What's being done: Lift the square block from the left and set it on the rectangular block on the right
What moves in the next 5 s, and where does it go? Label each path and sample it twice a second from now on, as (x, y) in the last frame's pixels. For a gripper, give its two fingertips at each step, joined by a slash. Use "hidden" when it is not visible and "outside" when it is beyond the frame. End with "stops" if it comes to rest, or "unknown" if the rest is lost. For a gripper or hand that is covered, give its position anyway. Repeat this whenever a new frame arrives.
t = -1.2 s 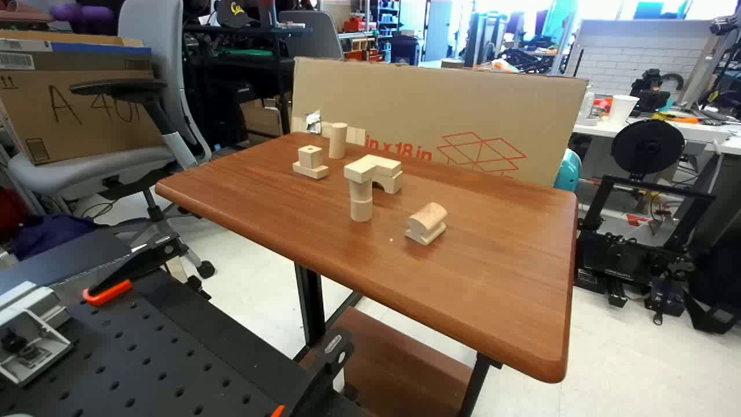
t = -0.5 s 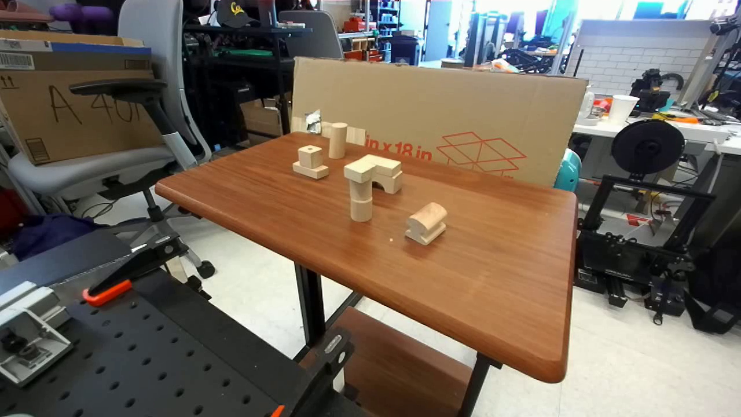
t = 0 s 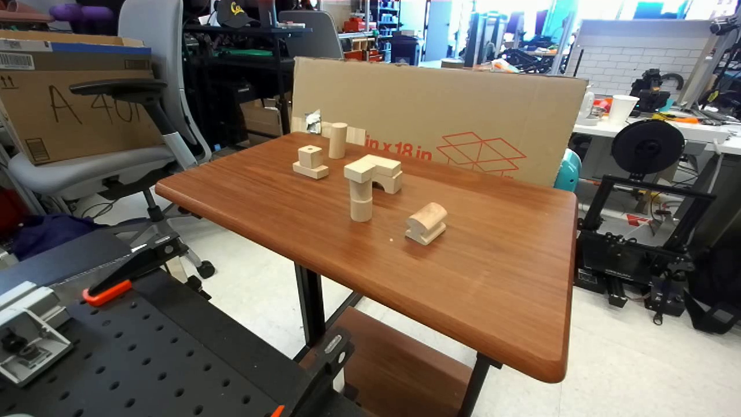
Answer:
square wooden block: (310, 156) (310, 156) (310, 156) (310, 156) (310, 156) (310, 156) (311, 155) (320, 143) (331, 135) (346, 138) (362, 141)
gripper: outside (212, 27)/(166, 26) (272, 101)/(231, 95) (311, 136)/(273, 126) (325, 153)/(288, 142) (324, 157)/(288, 147) (323, 166)/(304, 161) (320, 162)/(307, 158) (344, 138)/(330, 135) (369, 147)/(353, 143) (373, 149)/(357, 145)

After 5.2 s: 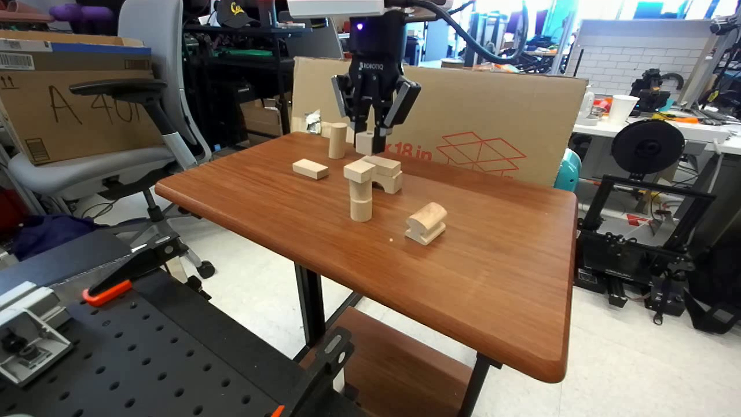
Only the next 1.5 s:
square wooden block: (368, 142) (379, 151) stops
gripper: (377, 153)/(361, 149) (388, 162)/(371, 158) (394, 166)/(371, 160) (412, 148)/(365, 138)

